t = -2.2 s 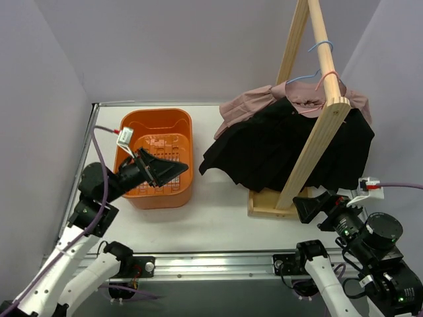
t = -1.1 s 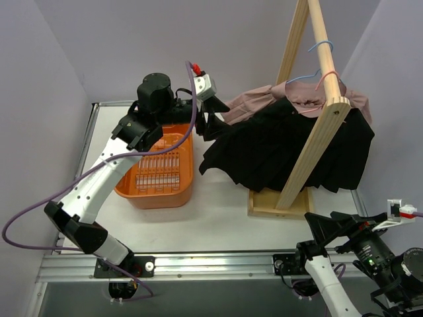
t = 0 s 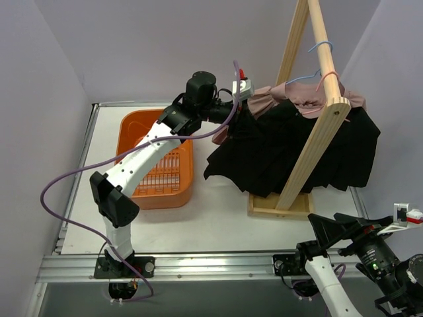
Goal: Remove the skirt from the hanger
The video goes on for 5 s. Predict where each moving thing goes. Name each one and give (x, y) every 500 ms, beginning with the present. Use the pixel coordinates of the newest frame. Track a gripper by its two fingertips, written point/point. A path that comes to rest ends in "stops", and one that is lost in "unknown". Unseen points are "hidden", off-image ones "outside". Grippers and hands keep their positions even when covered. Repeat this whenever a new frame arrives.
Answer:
black skirt: (293, 149) (297, 145) (299, 136) (295, 161) (244, 170) (218, 178) (212, 181) (213, 182) (215, 181) (217, 182) (222, 183)
pink wire hanger: (321, 114) (326, 107) (334, 95) (324, 124) (267, 142) (238, 148) (231, 151) (232, 152) (233, 151) (235, 152) (241, 154)
pink ruffled skirt: (293, 118) (294, 118) (294, 118) (295, 117) (294, 119) (297, 123) (294, 120) (296, 123) (296, 125) (293, 120) (295, 118)
robot's left gripper: (263, 130)/(263, 134) (267, 130)/(267, 130) (277, 112)/(277, 112) (281, 133)/(281, 134) (225, 153)/(226, 153) (194, 170)/(195, 171) (187, 175)/(187, 175) (191, 176)/(191, 176) (194, 174)/(194, 174) (196, 173)/(196, 173) (200, 173)/(201, 173)
robot's right gripper: (310, 207)/(333, 207) (311, 207)/(334, 207) (313, 207)/(335, 207) (313, 206)/(337, 208) (302, 195)/(328, 199) (297, 163)/(319, 160) (307, 110)/(323, 111) (333, 98)/(319, 86) (297, 109)/(293, 109) (292, 130)/(308, 133) (304, 131)/(328, 137)

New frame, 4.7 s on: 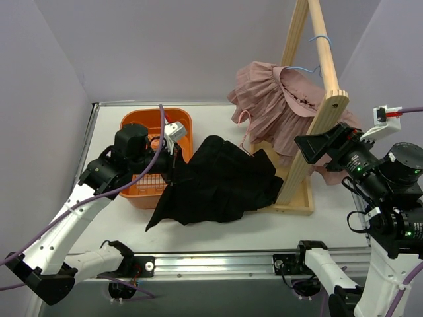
black skirt: (217, 182) (225, 184) (240, 186) (244, 186) (243, 186) (234, 179) (229, 176) (224, 186) (225, 184) (221, 189) (221, 190)
pink wire hanger: (235, 153) (244, 155) (262, 160) (266, 161) (263, 161) (250, 150) (243, 146) (238, 157) (240, 154) stops
wooden clothes rack: (303, 116) (303, 115) (316, 113) (319, 113) (319, 113) (321, 111) stops
pink ruffled skirt: (293, 119) (295, 118) (304, 117) (306, 117) (302, 117) (307, 113) (311, 110) (309, 115) (311, 110) (309, 113) (310, 114)
blue wire hanger: (313, 71) (314, 71) (326, 70) (329, 70) (327, 70) (331, 67) stops
robot's left gripper: (197, 174)/(197, 174) (209, 175)/(209, 175) (230, 178)/(230, 179) (228, 178)/(229, 178) (226, 176)/(227, 177) (201, 158)/(202, 159) (203, 166)/(204, 166) (196, 179)/(196, 180) (197, 178)/(198, 178) (195, 181)/(195, 182) (196, 183)/(196, 184)
robot's right gripper: (297, 133)/(318, 137) (304, 130)/(330, 135) (329, 129)/(360, 139) (345, 124)/(380, 137) (356, 96)/(391, 103) (312, 64)/(331, 70) (231, 116)/(248, 116) (213, 150)/(233, 145) (243, 142)/(261, 141) (237, 145)/(254, 145) (237, 147)/(250, 146)

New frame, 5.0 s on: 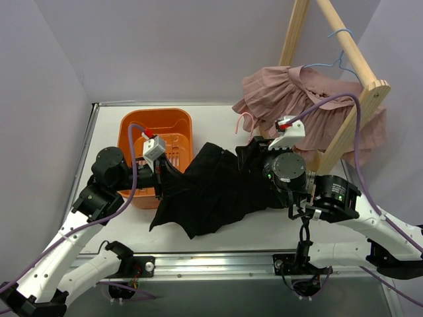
black skirt: (221, 190) (223, 191) (228, 189) (226, 184) (221, 180) (221, 178) (224, 174) (212, 187) (190, 202) (168, 148) (123, 88)
pink wire hanger: (242, 154) (250, 155) (261, 154) (266, 154) (268, 158) (270, 158) (274, 149) (308, 134) (313, 127) (300, 128) (295, 130)
robot's left gripper: (196, 183)/(196, 184) (194, 180)/(196, 193) (188, 185)/(192, 195) (171, 180)/(171, 180) (161, 174)/(161, 174) (158, 174)/(158, 174) (159, 171)/(159, 171) (155, 169)/(155, 169) (148, 174)/(148, 174) (149, 67)/(149, 67) outside
robot's right gripper: (237, 147)/(249, 146) (246, 146)/(247, 146) (268, 140)/(270, 140) (279, 141)/(280, 141) (282, 136)/(283, 137) (308, 128)/(308, 128) (321, 114)/(321, 114) (346, 114)/(346, 114) (396, 113)/(396, 113) (367, 114)/(367, 114) (360, 116)/(360, 116)

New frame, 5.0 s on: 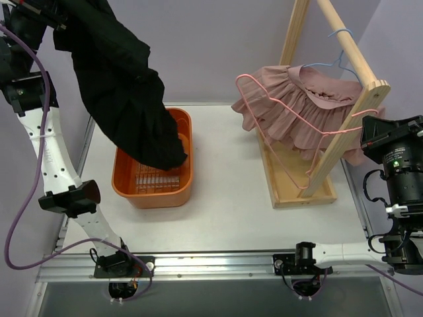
black skirt: (123, 87) (119, 83) (158, 130) (158, 150) (157, 162) stops
pink wire hanger: (295, 130) (286, 132) (284, 134) (277, 136) (261, 142) (239, 144) (239, 141) (254, 147) (255, 151) (249, 150) (248, 148)
robot's left gripper: outside (102, 3)/(102, 3) (148, 74)/(148, 74) (146, 111)/(146, 111) (145, 141)/(164, 139) (171, 126)/(182, 139) (205, 144)/(201, 156) (192, 136)/(200, 159) (229, 167)/(241, 195) (231, 160)/(250, 188) (232, 167)/(256, 191)
robot's right gripper: (360, 116)/(360, 116) (350, 115)/(350, 115) (347, 117)/(347, 117) (343, 117)/(343, 117) (315, 121)/(315, 121) (287, 126)/(287, 126) (287, 124)/(287, 124) (297, 120)/(297, 120) (270, 118)/(270, 118) (266, 116)/(266, 116) (265, 114)/(265, 114)

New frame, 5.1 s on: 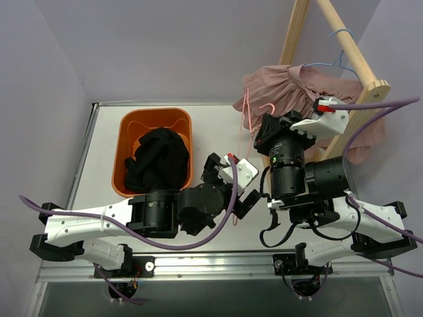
pink wire hanger: (248, 148) (254, 140) (234, 126) (247, 121) (257, 107) (290, 113) (321, 109) (344, 99) (356, 107) (361, 111) (362, 110)
robot's left gripper: (230, 166)/(255, 189) (234, 172)/(235, 173) (210, 159)/(211, 159) (220, 149)/(220, 150) (217, 121)/(217, 121) (247, 130)/(247, 131) (283, 134)/(283, 134) (308, 130)/(308, 130) (321, 136)/(321, 137) (326, 142)/(326, 142) (329, 143)/(329, 143)
robot's right gripper: (265, 115)/(265, 115) (270, 116)/(270, 116) (256, 151)/(287, 148) (255, 196)/(255, 196) (203, 197)/(215, 190) (223, 204)/(223, 204) (226, 210)/(226, 210) (232, 221)/(232, 221) (233, 225)/(233, 225) (233, 228)/(233, 228) (234, 228)/(234, 228)

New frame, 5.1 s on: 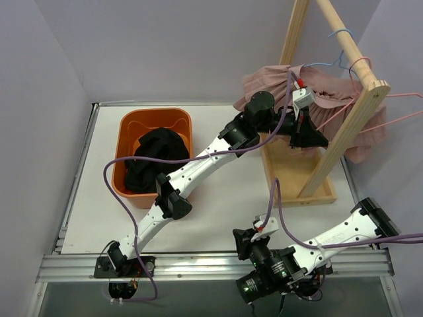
pink wire hanger: (362, 110) (359, 114) (354, 121) (343, 124) (339, 122) (341, 124) (342, 125) (340, 122) (341, 124) (344, 128) (345, 129)
pink ruffled skirt: (311, 112) (311, 112) (311, 112) (310, 112) (309, 113) (322, 113) (326, 114) (300, 115) (306, 117) (316, 114) (324, 120)
blue wire hanger: (332, 65) (332, 65) (332, 65) (332, 65) (332, 65) (338, 66) (341, 66) (331, 64) (335, 65) (339, 66) (343, 68)
robot's left gripper: (329, 143)/(329, 143) (328, 146)/(329, 146) (307, 134)/(312, 150) (264, 83)/(270, 104) (252, 71)/(255, 91) (275, 82)/(278, 103) (288, 103)/(291, 118) (283, 94)/(289, 116) (283, 80)/(297, 101) (293, 102)/(301, 116) (296, 109)/(297, 109)
robot's right gripper: (235, 229)/(235, 229) (236, 229)/(236, 229) (237, 229)/(237, 229) (235, 230)/(235, 230) (231, 230)/(231, 230) (229, 230)/(229, 230) (226, 232)/(226, 232) stops

